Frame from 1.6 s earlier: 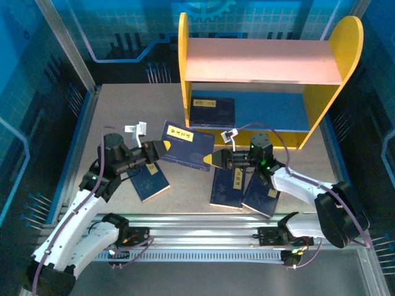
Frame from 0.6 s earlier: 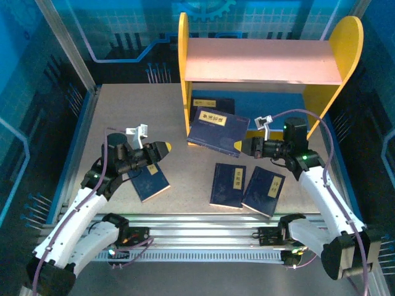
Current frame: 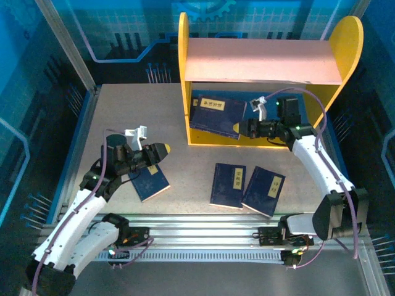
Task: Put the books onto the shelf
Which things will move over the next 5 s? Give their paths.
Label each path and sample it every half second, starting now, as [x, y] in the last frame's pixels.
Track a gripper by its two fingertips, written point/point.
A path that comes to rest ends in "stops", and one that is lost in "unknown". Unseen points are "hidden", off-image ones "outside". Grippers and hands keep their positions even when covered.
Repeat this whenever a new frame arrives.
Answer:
dark blue book with yellow label: [218, 117] [217, 114] [216, 112] stops
robot's right gripper: [235, 128]/[236, 128] [233, 123]/[234, 123] [233, 123]/[234, 123] [231, 119]/[232, 119] [231, 119]/[231, 119] [230, 118]/[231, 118] [230, 119]/[231, 119] [229, 116]/[232, 116] [229, 116]/[234, 117] [230, 116]/[237, 117] [234, 115]/[239, 116]

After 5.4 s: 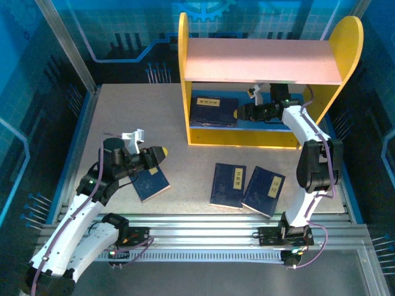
robot's left gripper: [162, 152]/[166, 151] [162, 152]/[167, 151] [162, 153]/[167, 151] [162, 152]/[167, 151] [162, 152]/[167, 151] [162, 152]/[167, 151] [161, 152]/[166, 150] [160, 154]/[166, 151] [167, 175]/[174, 172] [177, 185]/[185, 182] [182, 188]/[190, 185]
robot's right gripper: [234, 115]/[238, 116] [234, 114]/[238, 115] [234, 112]/[237, 113] [233, 112]/[237, 112] [232, 111]/[235, 111] [231, 111]/[235, 111] [234, 111]/[238, 112] [241, 122]/[247, 122] [244, 157]/[251, 158] [243, 173]/[251, 174] [238, 180]/[246, 180]

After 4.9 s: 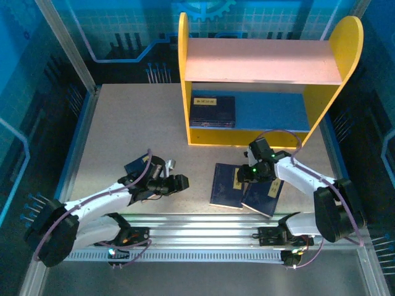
dark blue book with yellow label: [228, 186] [225, 186] [216, 189] [214, 190] [214, 190] [213, 190] [206, 183] [204, 180] [200, 176] [184, 164] [164, 148]
robot's left gripper: [181, 188]/[189, 185] [182, 189]/[191, 186] [182, 190]/[190, 187] [185, 191]/[193, 189] [191, 191]/[200, 187] [195, 189]/[204, 185] [205, 174]/[212, 172] [205, 169]/[208, 168] [203, 167]/[204, 167] [185, 152]/[187, 152] [151, 131]/[153, 130]
robot's right gripper: [240, 179]/[248, 179] [235, 181]/[242, 181] [219, 179]/[225, 179] [222, 180]/[229, 180] [224, 185]/[229, 184] [221, 185]/[225, 185] [214, 183]/[217, 184] [211, 183]/[215, 183] [211, 183]/[217, 183] [209, 174]/[217, 174] [193, 166]/[202, 164]

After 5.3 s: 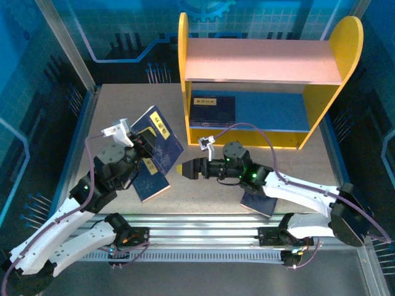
dark blue book with yellow label: [155, 141] [158, 138] [162, 135] [169, 134] [192, 141] [197, 141] [196, 140] [192, 139] [191, 137] [199, 124] [212, 101]
robot's left gripper: [149, 129]/[151, 128] [150, 126]/[151, 125] [147, 124]/[148, 123] [141, 131]/[152, 126] [162, 138]/[171, 134] [174, 138]/[177, 138] [173, 139]/[174, 139] [170, 137]/[171, 137] [170, 136]/[171, 136] [166, 136]/[171, 135] [161, 139]/[166, 138]
robot's right gripper: [178, 168]/[187, 166] [170, 161]/[177, 162] [171, 156]/[172, 156] [190, 152]/[191, 152] [213, 156]/[214, 155] [219, 156]/[220, 155] [217, 154]/[220, 153] [215, 156]/[218, 156] [212, 157]/[214, 157] [215, 148]/[215, 147] [230, 128]/[230, 128]

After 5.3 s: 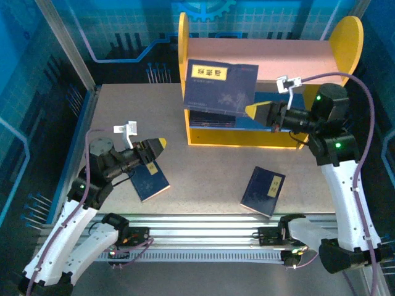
dark blue book with yellow label: [220, 88] [223, 69] [224, 61] [221, 59] [218, 57] [216, 59] stops
robot's right gripper: [247, 109]/[248, 109] [249, 88]/[250, 88] [247, 79]/[247, 80] [245, 76]/[245, 76] [240, 75]/[240, 75] [239, 72]/[241, 73] [237, 68]/[241, 69] [239, 67]/[245, 68] [239, 68]/[245, 68] [236, 66]/[247, 65] [234, 64]/[246, 62]

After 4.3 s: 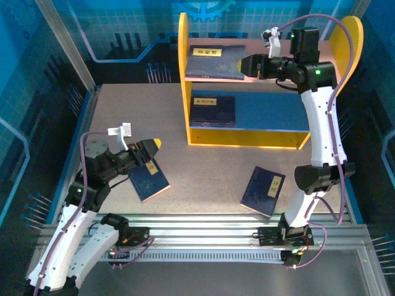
robot's left gripper: [154, 143]/[160, 141] [154, 145]/[159, 143] [153, 146]/[159, 144] [153, 146]/[159, 145] [152, 147]/[159, 145] [152, 147]/[159, 145] [152, 147]/[159, 145] [152, 147]/[159, 145] [152, 147]/[159, 145] [146, 155]/[154, 151] [139, 182]/[147, 174]
robot's right gripper: [238, 66]/[246, 66] [235, 66]/[247, 64] [233, 64]/[245, 62] [230, 62]/[242, 59] [230, 60]/[242, 58] [232, 59]/[245, 57] [236, 66]/[250, 63] [232, 71]/[245, 67] [230, 71]/[243, 67] [243, 78]/[257, 75] [221, 145]/[233, 138]

